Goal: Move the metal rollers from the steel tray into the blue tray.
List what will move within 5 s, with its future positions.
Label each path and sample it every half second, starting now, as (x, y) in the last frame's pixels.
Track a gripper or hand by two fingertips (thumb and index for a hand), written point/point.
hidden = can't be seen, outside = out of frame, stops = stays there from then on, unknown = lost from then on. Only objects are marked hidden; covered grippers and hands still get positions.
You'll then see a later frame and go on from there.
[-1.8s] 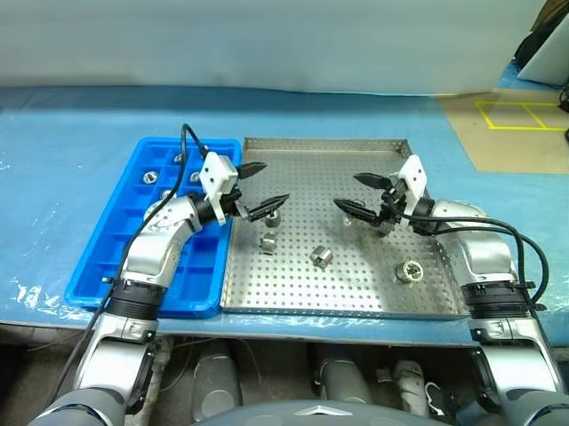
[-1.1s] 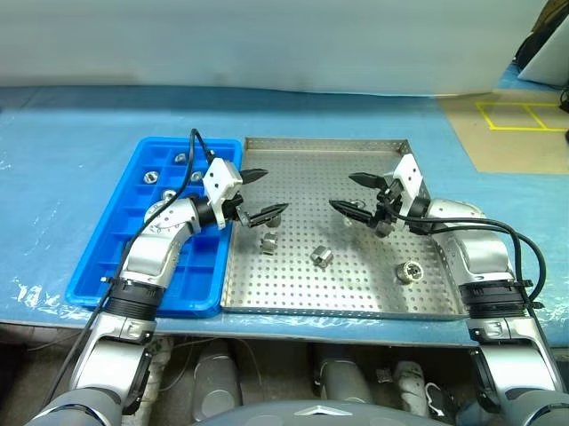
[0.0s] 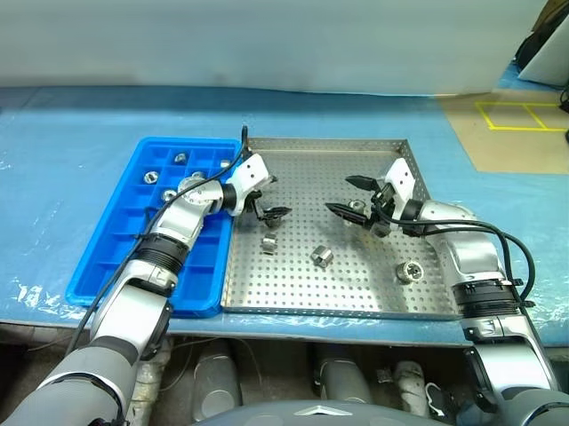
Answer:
metal roller: (272, 218) (269, 219) (264, 220) (261, 220) (262, 221) (264, 222) (257, 202) (206, 168) (152, 178) (155, 196) hidden
metal roller: (269, 242) (269, 242) (270, 242) (271, 242) (271, 242) (271, 243) (272, 243) (279, 243) (291, 243) (294, 242) (287, 242)
metal roller: (321, 256) (321, 256) (322, 256) (323, 257) (324, 257) (324, 257) (325, 258) (331, 260) (344, 264) (348, 264) (340, 260)
left gripper: (276, 179)/(292, 209) (288, 204)/(292, 220) (286, 193)/(292, 211) (277, 187)/(284, 209) (270, 201)/(269, 224) (272, 210)/(269, 229) (261, 194)/(263, 208) (201, 162)/(216, 168) (142, 175)/(162, 174) (157, 178)/(180, 178) (217, 175)/(240, 185)
right gripper: (345, 178)/(325, 204) (346, 181)/(325, 205) (339, 179)/(318, 204) (332, 178)/(313, 204) (332, 179)/(313, 204) (332, 179)/(311, 204) (324, 176)/(304, 201) (297, 173)/(281, 199) (272, 176)/(260, 205) (275, 176)/(263, 205) (308, 176)/(292, 203)

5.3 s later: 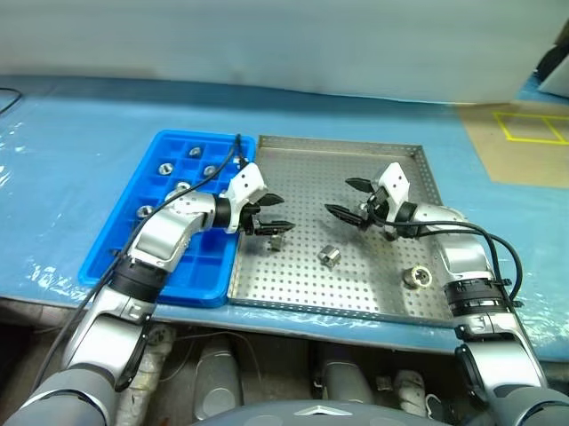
metal roller: (145, 212) (130, 220) (132, 220) hidden (180, 197) (180, 197) (168, 203) (138, 218) (126, 225) (135, 219) (152, 210)
metal roller: (276, 241) (273, 225) (284, 201) (204, 173) (148, 211) hidden hidden (105, 276) (104, 277) (103, 278) hidden
metal roller: (329, 256) (319, 254) (320, 256) (339, 263) (357, 268) (356, 268) (347, 265) (326, 258) (317, 253) (320, 244) (329, 243)
metal roller: (366, 210) (354, 208) (355, 209) hidden (403, 227) hidden hidden (349, 209) (348, 209) (357, 211) (373, 216)
metal roller: (394, 232) (381, 228) (382, 229) hidden (433, 253) (432, 252) (420, 246) (391, 232) (378, 226) (386, 230) (403, 237)
left gripper: (284, 201)/(295, 225) (289, 208)/(294, 231) (295, 193)/(301, 211) (205, 161)/(223, 167) (136, 202)/(162, 200) (135, 204)/(171, 199) (177, 206)/(211, 209) (274, 219)/(287, 245) (321, 231)/(320, 263) (291, 208)/(298, 224) (276, 180)/(289, 192)
right gripper: (345, 181)/(325, 206) (343, 180)/(321, 205) (325, 178)/(306, 202) (257, 170)/(252, 204) (228, 174)/(225, 211) (238, 171)/(237, 210) (274, 168)/(266, 204) (344, 170)/(322, 201) (373, 174)/(347, 202) (345, 162)/(322, 189) (328, 149)/(308, 176)

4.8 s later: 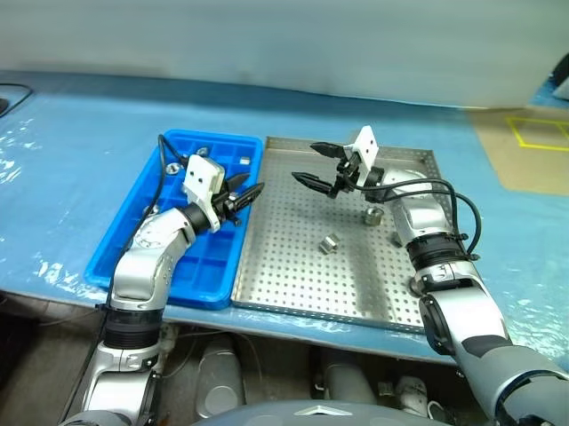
metal roller: (151, 210) (148, 213) (129, 224) (129, 224) (129, 224) (129, 224) (129, 224) (129, 224) (129, 224) (148, 212) (172, 201)
metal roller: hidden (124, 262) (107, 275) (107, 275) (107, 275) (107, 275) (108, 275) (108, 275) (106, 276) (124, 260) hidden
metal roller: (329, 243) (326, 244) (312, 248) (313, 249) (315, 251) (318, 254) (321, 254) (324, 252) (307, 209) (237, 178) (174, 210)
metal roller: (373, 216) (369, 214) (351, 209) (351, 209) (351, 209) (351, 209) (351, 209) (352, 209) (351, 209) (371, 216) (389, 223)
metal roller: (402, 237) (400, 234) (381, 226) (381, 226) (381, 226) (382, 226) (382, 226) (383, 226) (382, 227) (401, 236) hidden
left gripper: (249, 174)/(264, 184) (308, 196)/(317, 208) (326, 233)/(330, 243) (328, 238)/(332, 253) (329, 243)/(333, 263) (325, 244)/(329, 261) (323, 237)/(329, 260) (326, 241)/(334, 265) (305, 200)/(319, 218) (231, 174)/(252, 178) (162, 207)/(188, 206)
right gripper: (309, 146)/(291, 173) (353, 155)/(330, 181) (375, 169)/(348, 193) (368, 186)/(346, 213) (361, 203)/(344, 234) (357, 204)/(341, 235) (355, 201)/(339, 233) (356, 199)/(339, 231) (344, 193)/(330, 224) (299, 178)/(294, 210) (279, 192)/(278, 224)

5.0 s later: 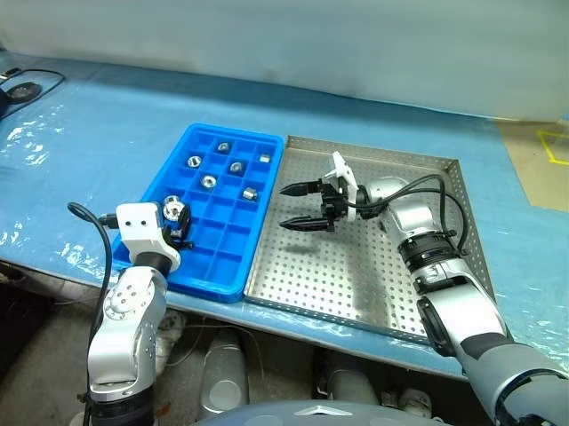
metal roller: (172, 201) hidden (148, 212) (143, 215) (145, 214) hidden hidden hidden (178, 198) (185, 194) (187, 194)
metal roller: hidden hidden (125, 260) (120, 264) (121, 263) hidden hidden hidden hidden (160, 237) (162, 236)
metal roller: (174, 210) hidden hidden (156, 242) hidden hidden hidden hidden (189, 225) (196, 222) (197, 221)
metal roller: (389, 223) (388, 222) (375, 217) (363, 214) (323, 194) (295, 200) (270, 198) (243, 192) (220, 190) (217, 200) (231, 204)
metal roller: hidden hidden (403, 234) (395, 236) (347, 211) (323, 210) (307, 206) hidden hidden hidden hidden
left gripper: (162, 207)/(188, 206) (194, 185)/(228, 192) (263, 168)/(293, 189) (291, 173)/(317, 200) (259, 171)/(288, 195) (219, 178)/(253, 197) (193, 181)/(230, 195) (161, 195)/(201, 201) (139, 208)/(181, 209) (141, 209)/(183, 212) (165, 201)/(206, 210)
right gripper: (279, 192)/(278, 224) (298, 181)/(292, 212) (344, 175)/(328, 200) (362, 198)/(349, 214) (321, 184)/(314, 193) (290, 188)/(286, 196) (265, 183)/(262, 193) (237, 180)/(234, 189) (214, 177)/(210, 187) (210, 185)/(206, 197) (227, 172)/(217, 190)

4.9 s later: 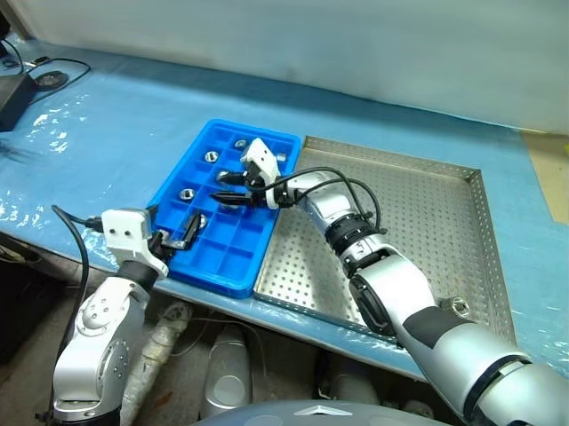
metal roller: (187, 194) hidden (156, 207) (157, 206) (157, 206) (158, 206) (158, 206) (158, 207) (157, 207) (178, 198) (181, 197)
metal roller: (162, 236) hidden (131, 252) (131, 252) (132, 252) (135, 250) (136, 251) (135, 252) hidden (157, 238) (155, 239)
metal roller: (198, 221) (192, 223) (176, 230) (169, 233) (170, 233) (172, 233) (172, 233) (171, 233) (171, 233) (188, 225) (191, 224)
metal roller: (230, 203) (232, 207) hidden hidden (210, 210) (212, 209) (212, 209) (211, 210) (211, 211) hidden hidden
metal roller: hidden hidden (269, 184) (269, 184) (269, 185) (272, 183) (281, 181) (282, 180) (276, 130) (224, 198) hidden
left gripper: (157, 205)/(199, 213) (196, 186)/(236, 200) (227, 187)/(258, 205) (236, 190)/(265, 210) (228, 193)/(259, 212) (221, 194)/(254, 212) (222, 190)/(255, 209) (222, 191)/(254, 210) (177, 193)/(213, 210) (136, 239)/(177, 253) (160, 241)/(197, 259)
right gripper: (218, 178)/(210, 195) (262, 148)/(244, 167) (284, 153)/(267, 170) (288, 160)/(270, 177) (279, 167)/(262, 182) (272, 169)/(264, 178) (281, 174)/(269, 191) (282, 172)/(270, 187) (280, 125)/(265, 135) (227, 187)/(218, 210) (230, 196)/(222, 225)
human hand: outside outside (516, 259)/(475, 241) (517, 274)/(483, 261) outside outside outside outside outside outside outside

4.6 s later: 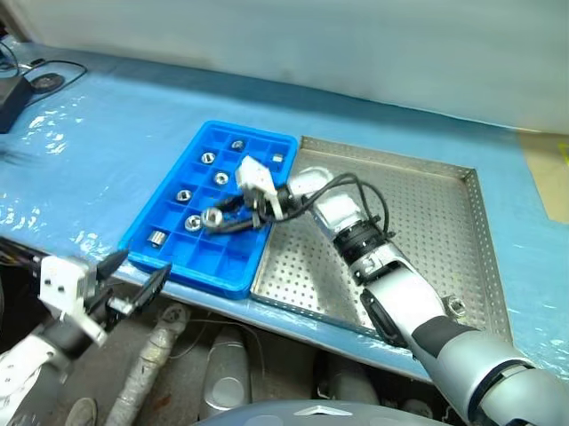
metal roller: (183, 196) (180, 197) (177, 198) (163, 205) (153, 210) (149, 213) (149, 214) (141, 218) (132, 223) (140, 216) (193, 194)
metal roller: (157, 238) (154, 239) (151, 241) (137, 249) (129, 256) (125, 259) (125, 260) (118, 267) (110, 274) (118, 267) (167, 236)
metal roller: (193, 223) (191, 224) (188, 225) hidden (163, 238) (162, 238) (162, 239) (155, 244) (147, 250) hidden (213, 217)
metal roller: hidden hidden (228, 207) (213, 209) (201, 209) (234, 188) (363, 223) (382, 229) (367, 225) (295, 177) (246, 187)
metal roller: (212, 217) hidden hidden hidden (178, 278) (178, 278) (179, 279) hidden hidden (170, 281) (208, 261)
left gripper: (128, 250)/(171, 264) (168, 239)/(204, 257) (208, 227)/(237, 250) (237, 216)/(263, 241) (253, 213)/(275, 240) (261, 211)/(281, 239) (266, 207)/(286, 236) (278, 208)/(295, 239) (280, 210)/(297, 240) (221, 212)/(249, 238) (173, 236)/(212, 254)
right gripper: (214, 206)/(206, 232) (234, 194)/(226, 223) (254, 181)/(246, 214) (281, 174)/(269, 205) (304, 169)/(286, 197) (318, 167)/(297, 193) (329, 165)/(307, 189) (361, 184)/(337, 204) (365, 210)/(346, 225) (290, 169)/(275, 182) (244, 178)/(232, 195)
human hand: outside outside (459, 32)/(429, 53) (300, 97)/(282, 101) (223, 178)/(208, 171) (240, 184)/(228, 177) (377, 208)/(369, 201) (549, 264)/(538, 250) (563, 259)/(557, 255) outside outside

